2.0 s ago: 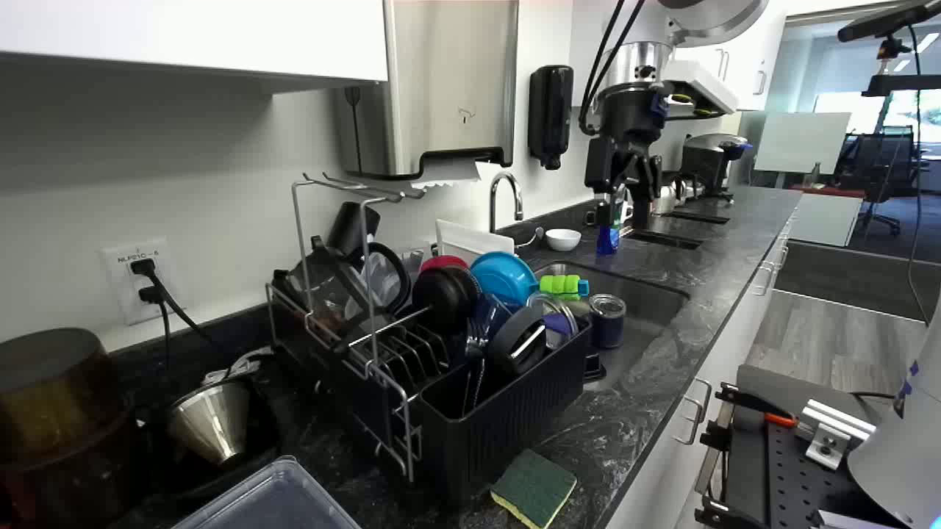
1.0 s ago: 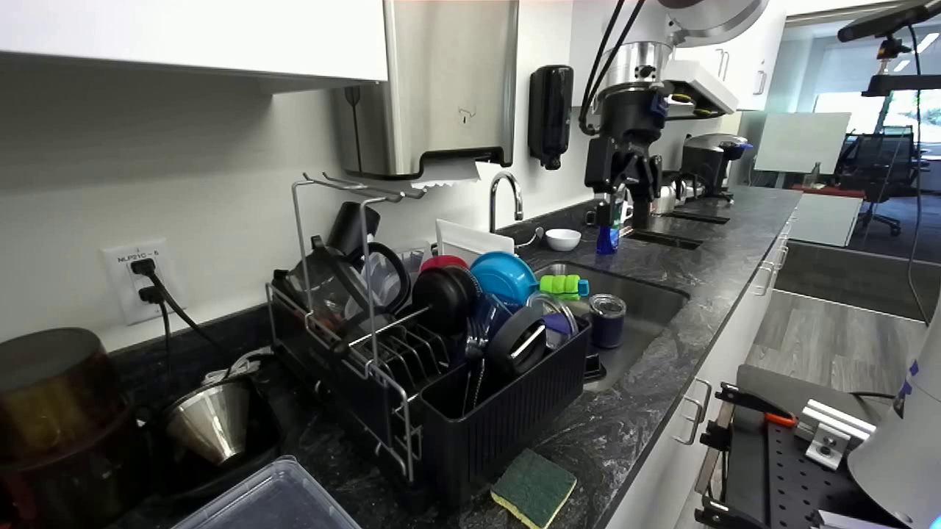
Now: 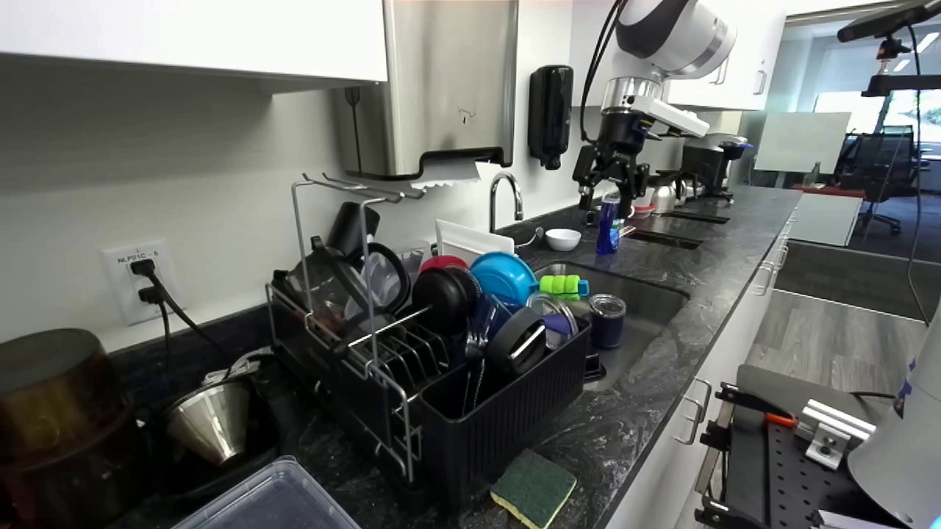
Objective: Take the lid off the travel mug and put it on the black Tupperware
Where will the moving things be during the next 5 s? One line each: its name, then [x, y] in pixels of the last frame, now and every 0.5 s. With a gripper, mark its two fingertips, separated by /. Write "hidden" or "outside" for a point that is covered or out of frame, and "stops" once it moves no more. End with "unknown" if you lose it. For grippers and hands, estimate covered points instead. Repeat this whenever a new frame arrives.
gripper: [619, 218]/[586, 212] [622, 223]/[591, 223] [621, 222]/[590, 222] [605, 229]/[575, 230] [583, 244]/[556, 248] [589, 241]/[565, 246] [607, 244]/[588, 249] [606, 244]/[586, 249] [602, 242]/[583, 248] [606, 243]/[598, 253] [607, 259]/[612, 269]

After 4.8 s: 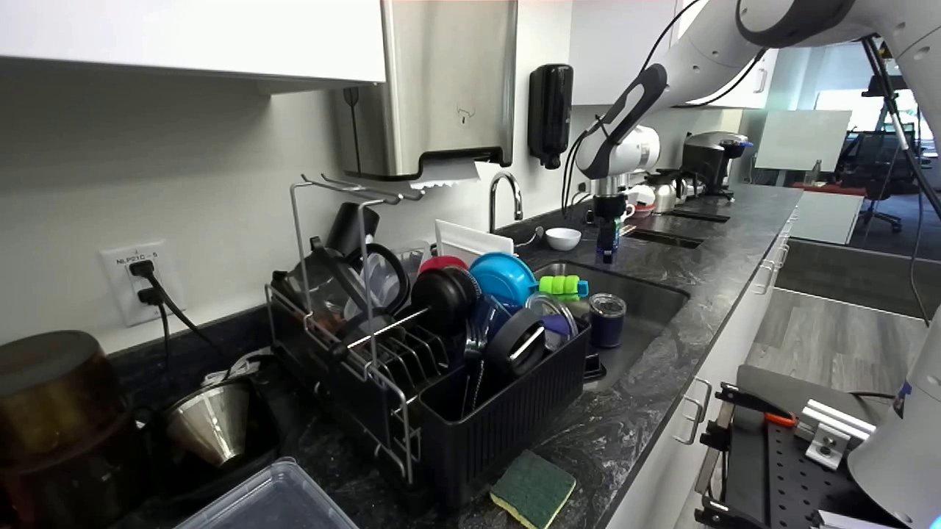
gripper: [608, 252]/[609, 262] [604, 269]/[614, 278] [606, 284]/[618, 291] [600, 281]/[612, 284] [596, 289]/[609, 290] [596, 294]/[608, 294] [601, 289]/[613, 287] [596, 287]/[607, 288] [599, 297]/[610, 298] stops

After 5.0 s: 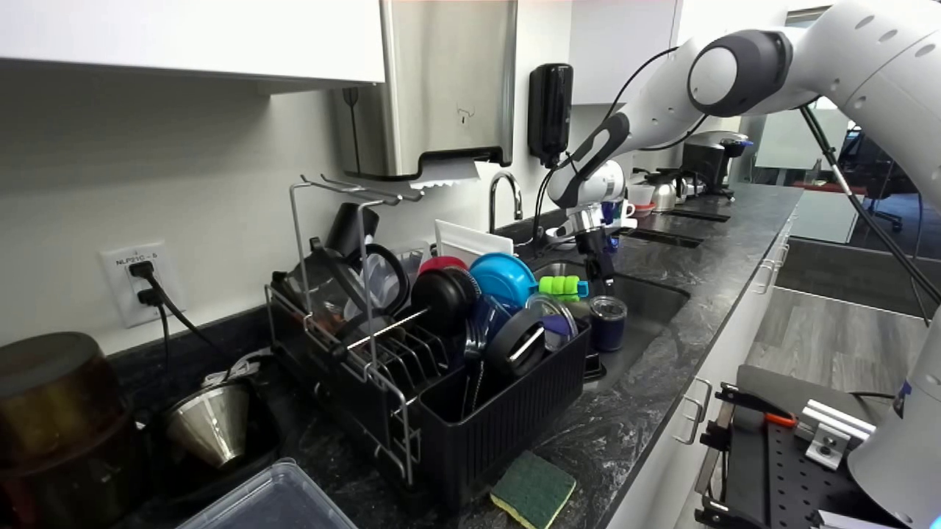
clear travel mug lid: [609, 307] [609, 309] [610, 310] [610, 312] [607, 311] [595, 303] [591, 295] [594, 285] [599, 272] [602, 263] [589, 265]
gripper: [600, 295]/[612, 295] [598, 294]/[610, 296] [597, 297]/[608, 301] [601, 303]/[607, 305] [604, 305]/[605, 305] [593, 289]/[593, 289] [592, 286]/[592, 287] [596, 278]/[595, 279] [609, 261]/[608, 262] [615, 254]/[613, 254] [601, 256]/[598, 256]

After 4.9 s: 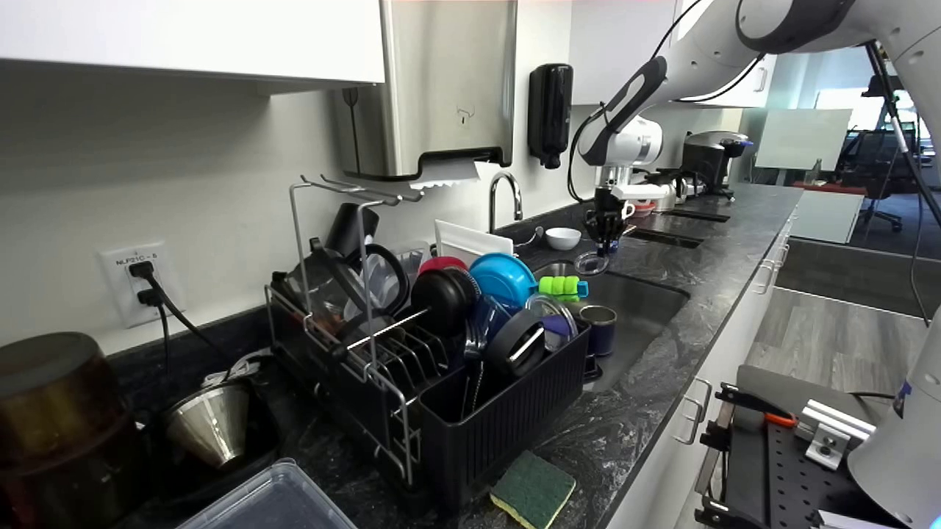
clear travel mug lid: [591, 263] [576, 276] [575, 285] [588, 295] [587, 306] [573, 309] [562, 310] hidden hidden hidden hidden
gripper: [605, 255]/[602, 255] [584, 270]/[582, 270] [589, 280]/[587, 280] [603, 285]/[601, 285] [597, 296]/[595, 297] [583, 302]/[581, 302] [571, 313]/[570, 313] [559, 320]/[557, 320] [559, 332]/[557, 332] [557, 334]/[555, 335] [562, 330]/[549, 330]

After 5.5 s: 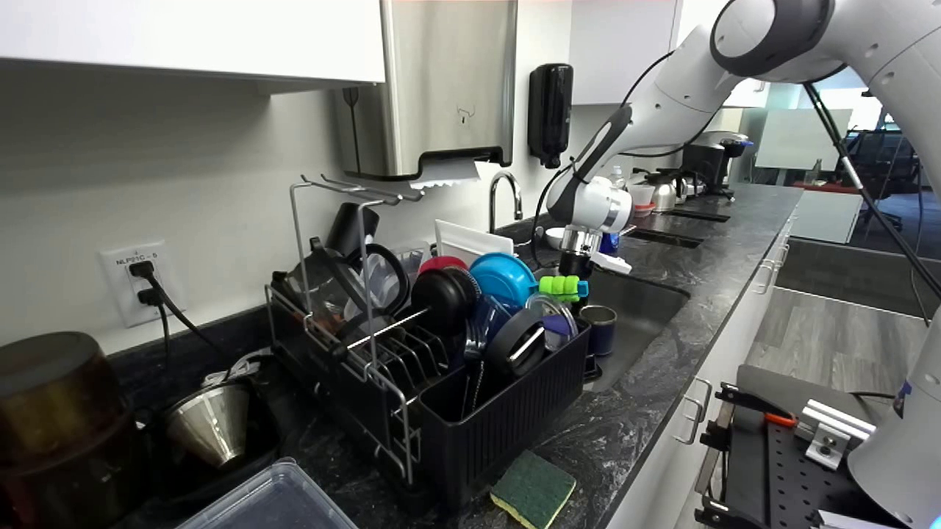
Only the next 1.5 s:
gripper: [572, 322]/[555, 322] [581, 295]/[566, 296] [608, 261]/[594, 264] [617, 242]/[601, 249]

